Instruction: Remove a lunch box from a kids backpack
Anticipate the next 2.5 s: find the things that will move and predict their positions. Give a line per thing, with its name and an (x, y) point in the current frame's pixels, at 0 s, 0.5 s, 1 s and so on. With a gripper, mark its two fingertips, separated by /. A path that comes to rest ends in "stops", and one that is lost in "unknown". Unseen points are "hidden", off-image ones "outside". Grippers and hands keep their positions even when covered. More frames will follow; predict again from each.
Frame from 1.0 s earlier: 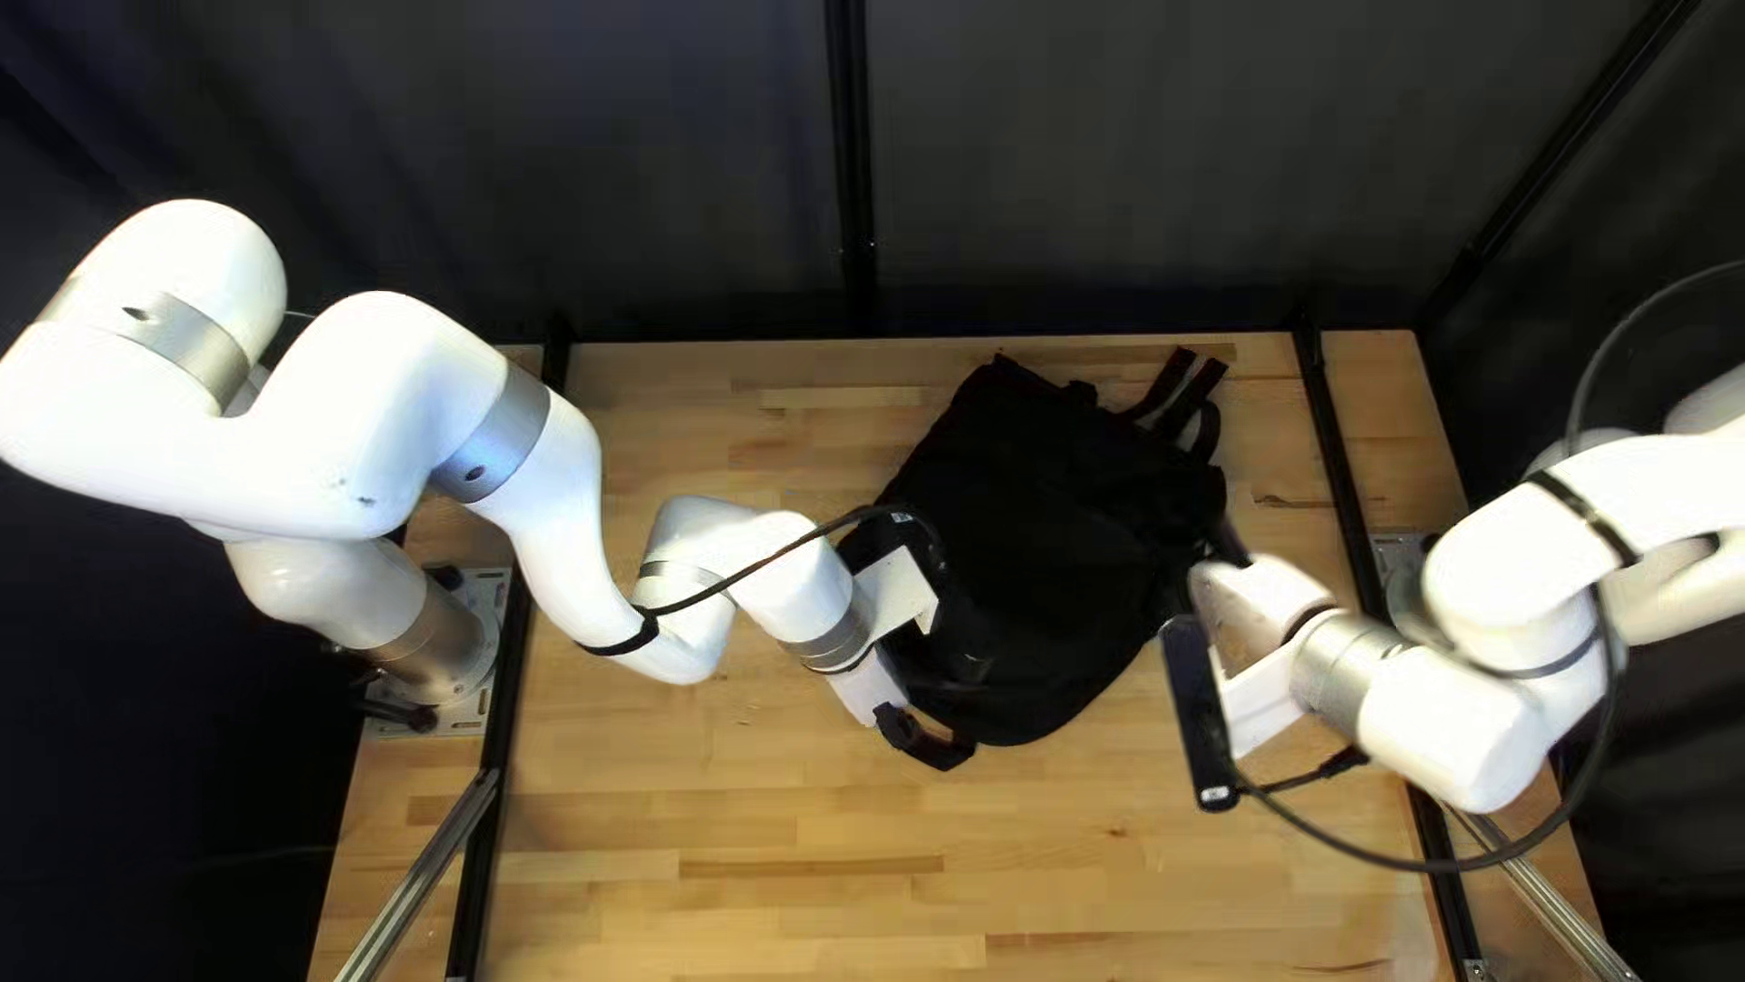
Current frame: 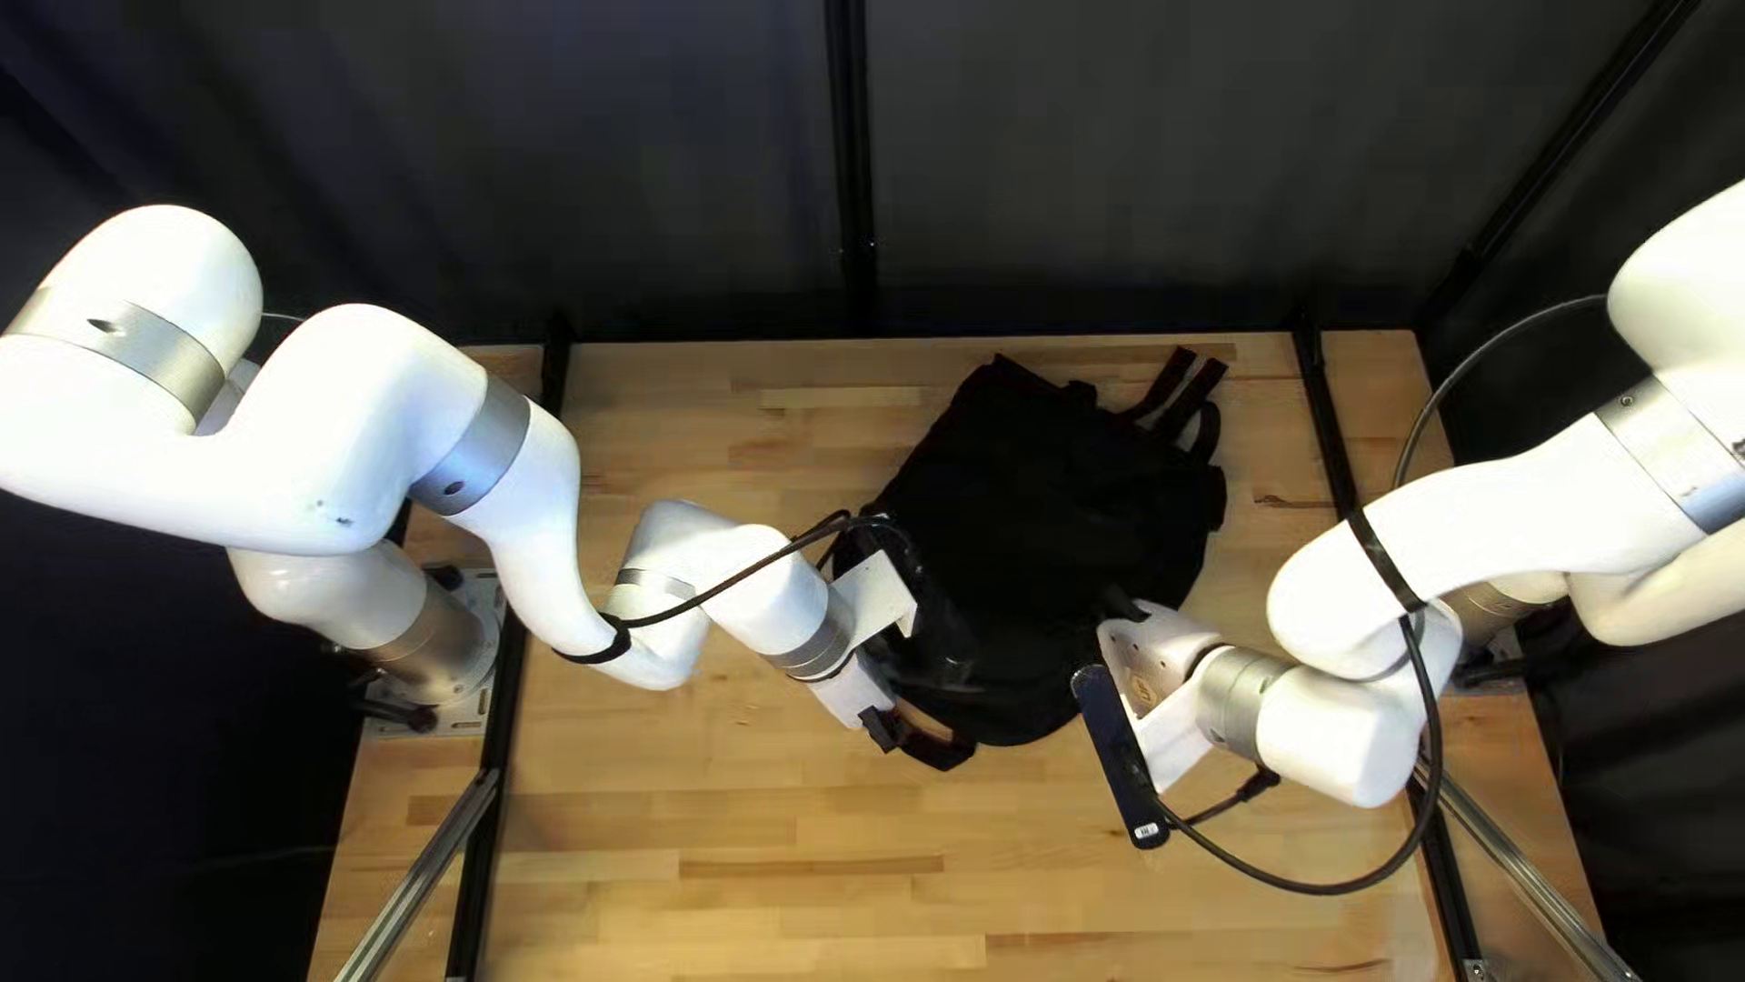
robot's left gripper: (851, 661)/(891, 734) (853, 658)/(893, 732) (874, 639)/(906, 725) (890, 635)/(919, 724) (825, 636)/(892, 698) (824, 644)/(911, 668)
robot's right gripper: (1071, 636)/(1071, 636) (1065, 593)/(1065, 593) (1065, 540)/(1065, 540) (1051, 517)/(1051, 517) stops

